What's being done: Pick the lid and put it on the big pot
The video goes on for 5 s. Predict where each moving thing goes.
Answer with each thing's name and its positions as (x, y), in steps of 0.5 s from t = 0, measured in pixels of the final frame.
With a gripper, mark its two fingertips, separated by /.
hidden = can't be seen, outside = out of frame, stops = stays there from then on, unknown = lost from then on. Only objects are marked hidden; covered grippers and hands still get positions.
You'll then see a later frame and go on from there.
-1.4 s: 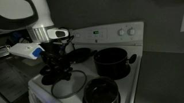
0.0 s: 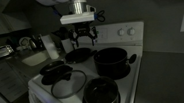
black two-finger robot gripper: (78, 47)/(93, 45) (78, 44)/(92, 42) (79, 41)/(91, 39) (79, 40)/(90, 37) (75, 42)/(85, 40) (71, 45)/(80, 42) (68, 45)/(77, 42) (64, 43)/(72, 43) (62, 40)/(70, 39) (62, 38)/(69, 37) (62, 37)/(69, 35)

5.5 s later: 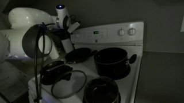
black two-finger robot gripper: (64, 37)/(69, 34) (65, 36)/(69, 33) (66, 35)/(70, 32) (67, 33)/(70, 31) (68, 31)/(71, 30) (70, 30)/(72, 30) (70, 32)/(71, 32) (68, 34)/(70, 34) (69, 39)/(71, 38) (70, 43)/(72, 43) (69, 45)/(71, 45)

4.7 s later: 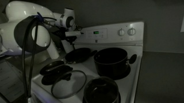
black two-finger robot gripper: (70, 45)/(72, 45) (69, 46)/(70, 46) (69, 46)/(71, 46) (71, 44)/(73, 44) (72, 44)/(74, 44) (72, 45)/(74, 45) (70, 46)/(73, 46) (57, 54)/(60, 54) (47, 59)/(53, 59) (46, 59)/(60, 59) (48, 59)/(61, 61)

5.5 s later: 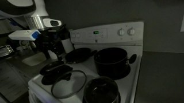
black two-finger robot gripper: (48, 59)/(60, 61) (48, 61)/(55, 64) (41, 69)/(44, 72) (59, 70)/(63, 72) (67, 72)/(70, 73) (62, 73)/(64, 77) (61, 75)/(63, 81) (65, 76)/(67, 83) (67, 76)/(68, 84) (67, 76)/(69, 83) (68, 77)/(69, 82)

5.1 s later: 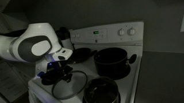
glass lid with black knob: (70, 84) (67, 84) (59, 88) (52, 89) (49, 88) (52, 81) (57, 72) (62, 64) (63, 61) (65, 58) (76, 56)
black two-finger robot gripper: (68, 78)/(69, 82) (65, 77)/(66, 81) (58, 80)/(58, 85) (51, 80)/(51, 84) (48, 79)/(49, 83) (51, 72)/(52, 76) (55, 64)/(56, 67) (59, 55)/(60, 59) (61, 53)/(62, 56) (63, 51)/(64, 54) (74, 50)/(76, 52)

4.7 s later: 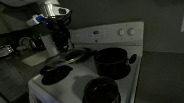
glass lid with black knob: (66, 57) (85, 56) (98, 51) (103, 46) (110, 47) (113, 48) (113, 50) (110, 53) (110, 55) stops
black two-finger robot gripper: (64, 50)/(65, 53) (83, 50)/(85, 51) (95, 45)/(97, 47) (99, 40)/(103, 42) (107, 42)/(110, 43) (110, 43)/(112, 44) (110, 45)/(113, 46) (108, 47)/(110, 49) (107, 49)/(109, 50) (108, 49)/(110, 51) (110, 50)/(112, 52)

